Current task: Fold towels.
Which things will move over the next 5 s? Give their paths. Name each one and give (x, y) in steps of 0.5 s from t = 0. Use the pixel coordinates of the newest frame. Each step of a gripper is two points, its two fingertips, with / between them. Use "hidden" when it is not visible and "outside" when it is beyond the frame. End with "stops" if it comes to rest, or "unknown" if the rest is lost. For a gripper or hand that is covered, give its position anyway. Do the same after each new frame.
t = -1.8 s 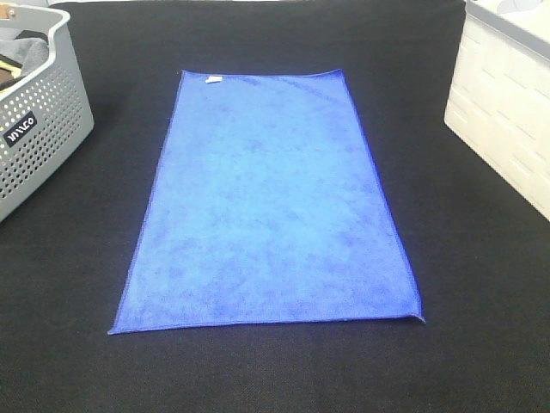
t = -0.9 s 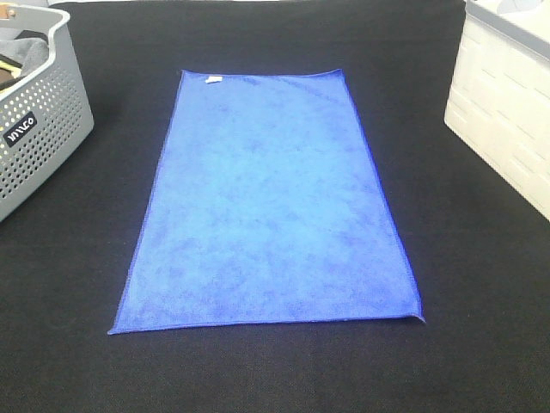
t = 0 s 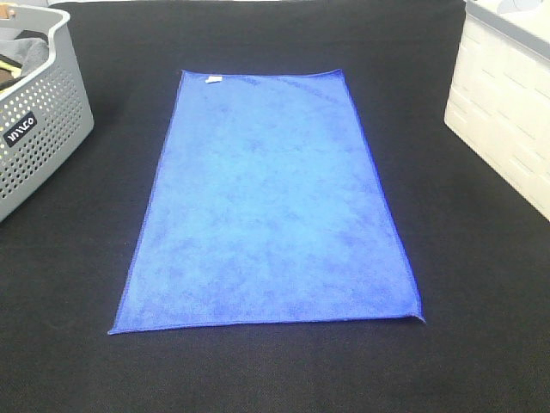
left gripper: outside outside outside outside outside outside outside (55, 265)/(5, 301) (110, 271)/(60, 304) (134, 279)/(82, 308) (158, 282)/(109, 306)
right gripper: outside outside outside outside outside outside outside (495, 260)/(546, 283) (438, 256)/(504, 276) (411, 271)/(462, 292) (386, 278)/(426, 298)

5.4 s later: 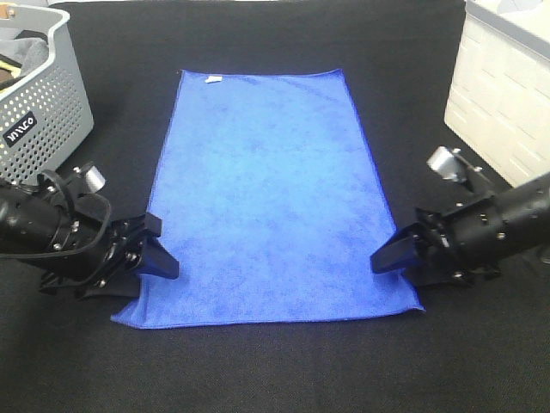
blue towel: (266, 209) (264, 214) (262, 218) (258, 257) (256, 273) (257, 224) (261, 189) (266, 169) (263, 150) (260, 165) (260, 165)
left gripper: (177, 272)/(140, 292) (154, 284)/(132, 297) (131, 297)/(125, 302) (89, 357)/(85, 366) (66, 357)/(63, 368) (68, 249)/(66, 257) (104, 163)/(102, 169) (152, 103)/(150, 107) (165, 75)/(162, 79) (176, 93)/(168, 97) (186, 105)/(164, 113)
right gripper: (373, 265)/(407, 281) (378, 269)/(398, 280) (383, 274)/(389, 280) (411, 331)/(415, 340) (427, 368)/(431, 379) (417, 256)/(420, 265) (397, 166)/(400, 172) (375, 108)/(379, 113) (360, 94)/(363, 98) (349, 107)/(360, 112) (343, 116)/(371, 125)

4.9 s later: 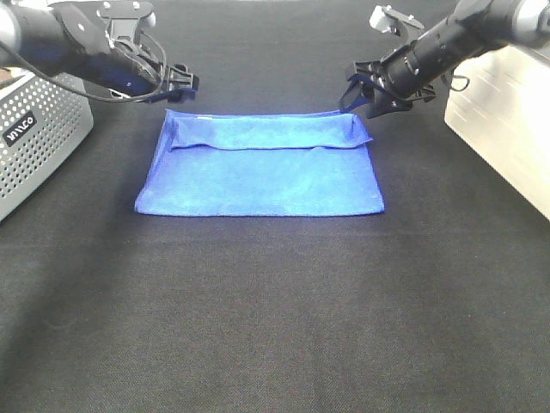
blue towel: (260, 165) (260, 165) (260, 165) (260, 165) (260, 166) (260, 170) (257, 195) (253, 222) (254, 193) (256, 188) (256, 189)
left gripper: (192, 95)/(176, 101) (170, 133)/(132, 146) (162, 173)/(119, 188) (160, 185)/(118, 199) (171, 196)/(138, 207) (156, 212)/(151, 215) (130, 234)/(125, 236) (105, 256)/(99, 258) (127, 179)/(122, 182) (152, 175)/(137, 180) (168, 175)/(118, 190)
right gripper: (341, 109)/(368, 117) (349, 136)/(378, 147) (372, 162)/(404, 172) (367, 190)/(401, 198) (349, 190)/(378, 198) (360, 201)/(365, 201) (376, 222)/(381, 224) (394, 251)/(399, 254) (376, 172)/(381, 174) (367, 171)/(379, 176) (354, 172)/(396, 186)

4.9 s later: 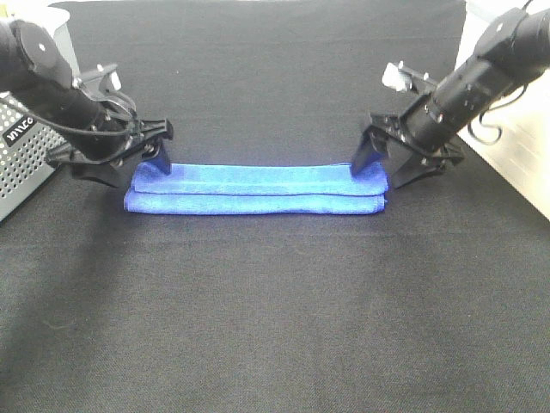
blue towel: (256, 189) (256, 189) (257, 190) (222, 187) (215, 180) (248, 180) (260, 187) stops
left gripper: (168, 172)/(119, 186) (168, 184)/(115, 200) (162, 189)/(141, 195) (122, 167)/(115, 170) (147, 119)/(140, 121) (254, 132)/(247, 135) (338, 127)/(301, 147) (288, 115)/(250, 131) (238, 102)/(198, 114) (223, 100)/(184, 111) (206, 59)/(163, 65)
right gripper: (353, 174)/(394, 188) (356, 169)/(404, 182) (356, 169)/(405, 182) (356, 169)/(405, 182) (356, 170)/(405, 184) (355, 173)/(404, 189) (349, 174)/(397, 194) (301, 160)/(341, 190) (253, 145)/(285, 185) (245, 161)/(280, 194) (313, 143)/(357, 167)

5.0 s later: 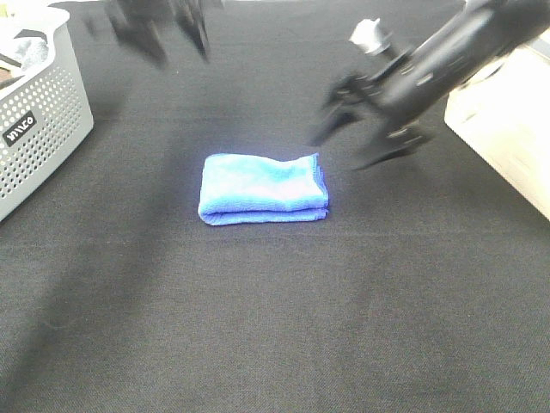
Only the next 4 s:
right gripper: (313, 143)/(357, 167) (373, 76)/(427, 93) (480, 86)/(507, 89) outside outside outside outside outside outside

